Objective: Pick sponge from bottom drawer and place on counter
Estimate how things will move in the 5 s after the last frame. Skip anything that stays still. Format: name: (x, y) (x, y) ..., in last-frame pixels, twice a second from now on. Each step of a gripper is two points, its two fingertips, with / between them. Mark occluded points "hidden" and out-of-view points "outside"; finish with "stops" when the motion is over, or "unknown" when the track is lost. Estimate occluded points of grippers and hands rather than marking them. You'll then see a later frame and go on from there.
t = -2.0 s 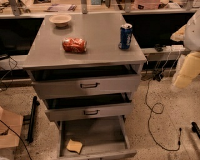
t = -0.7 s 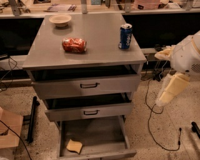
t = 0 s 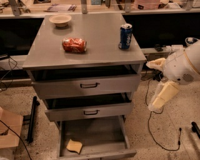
robot gripper: (147, 65)/(151, 109) (134, 79)/(136, 120) (125, 90)/(125, 129) (116, 99)/(115, 135) (109, 107)/(108, 141) (104, 116)/(102, 147) (100, 124)/(98, 152) (99, 127)/(96, 154) (97, 129)/(92, 155) (91, 129)/(86, 153) (88, 128)/(82, 151)

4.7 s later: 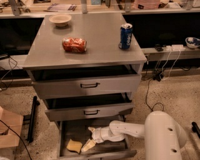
yellow sponge: (74, 146) (74, 146) (74, 146) (74, 146) (74, 146) (74, 146) (75, 147) (75, 148) (74, 150) (75, 151) (82, 150)
gray drawer: (94, 139) (94, 139) (94, 139) (94, 139) (94, 139) (94, 139) (95, 141) (95, 142) stops
robot gripper: (88, 128)/(82, 151) (88, 129)/(81, 152) (84, 129)/(78, 152) (77, 129)/(73, 152) (75, 130)/(71, 152) (74, 132)/(70, 152) (72, 137)/(70, 150) (71, 141)/(70, 149) (69, 143)/(68, 151) (70, 144)/(69, 152) (78, 142)/(76, 151)

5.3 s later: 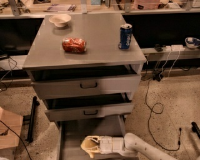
yellow sponge: (89, 148) (96, 140) (99, 128) (97, 100) (95, 87) (94, 79) (93, 65) (94, 47) (95, 37) (96, 38) (98, 45)
robot gripper: (85, 139)/(83, 148) (91, 131)/(89, 141) (93, 118)/(91, 131) (89, 90)/(88, 105) (86, 76)/(85, 93) (85, 68)/(85, 85) (83, 54)/(84, 71) (84, 37)/(86, 52) (86, 27)/(88, 42) (86, 21)/(90, 43) (88, 11)/(95, 55)

